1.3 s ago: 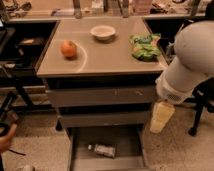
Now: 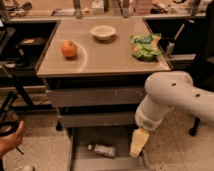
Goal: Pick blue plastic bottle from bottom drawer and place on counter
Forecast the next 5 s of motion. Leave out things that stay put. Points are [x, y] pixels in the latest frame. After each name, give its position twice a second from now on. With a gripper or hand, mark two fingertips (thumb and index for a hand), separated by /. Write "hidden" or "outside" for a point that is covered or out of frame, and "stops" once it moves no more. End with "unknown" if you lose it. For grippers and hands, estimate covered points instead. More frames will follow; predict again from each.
black VR controller: [8, 129] hidden hidden [2, 128] hidden hidden hidden [2, 124] hidden [1, 122] [3, 124]
robot gripper: [133, 156]/[132, 139] [118, 169]/[121, 149] [114, 170]/[117, 151] [111, 170]/[115, 150] [106, 166]/[111, 146] [104, 162]/[109, 143] [102, 162]/[109, 142] [100, 162]/[108, 142] [99, 162]/[108, 142] [98, 161]/[107, 142] [97, 160]/[106, 141]
human hand: [6, 129]/[22, 122] outside outside [0, 128]/[9, 121] outside outside outside [0, 124]/[9, 117] [0, 124]/[6, 117] [0, 123]/[5, 116] [2, 124]/[11, 117]

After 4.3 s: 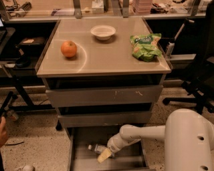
black VR controller: hidden [2, 123] [5, 127] [7, 127] [9, 127] [11, 127] hidden hidden hidden hidden hidden
robot gripper: [99, 162]/[107, 142] [98, 160]/[106, 141] [96, 158]/[105, 140] [97, 158]/[106, 140] [98, 158]/[107, 140] [99, 158]/[108, 140] [99, 158]/[108, 140] [99, 162]/[108, 143] [100, 161]/[106, 146] [100, 158]/[104, 148] [100, 157]/[103, 149]
human hand: [0, 125]/[3, 117] [1, 123]/[8, 116] [3, 125]/[15, 118] [6, 125]/[18, 118] [9, 125]/[21, 118] [11, 126]/[23, 118] outside [0, 129]/[0, 123] outside outside outside

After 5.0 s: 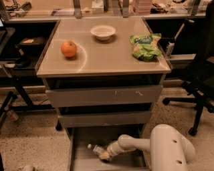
clear plastic bottle with blue label: [101, 153] [105, 149] [111, 145] [115, 141] [117, 142] [123, 143] [126, 144] [128, 143] [131, 138] [133, 131] [136, 123]
robot gripper: [100, 157]/[103, 149] [103, 153]/[107, 146] [109, 149]/[113, 142] [111, 145]/[116, 138] [113, 146]/[118, 138] [119, 148]/[124, 140] [121, 148]/[127, 140] [123, 148]/[130, 139] [126, 144]/[133, 134] [128, 138]/[137, 126] [130, 130]/[139, 119]

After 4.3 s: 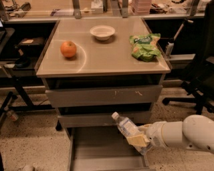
clear plastic bottle with blue label: [132, 134] [135, 126] [137, 118] [139, 107] [138, 90] [137, 87] [136, 73] [133, 56] [126, 46] [117, 45] [110, 45]
robot gripper: [128, 140]/[136, 129] [129, 133]/[138, 121] [131, 125]/[141, 114] [133, 114]/[142, 102] [131, 97]/[141, 85] [131, 94]/[141, 83] [130, 80]/[140, 69] [127, 62]/[136, 51] [120, 51]/[129, 41] [112, 50]/[120, 40] [105, 50]/[113, 40]

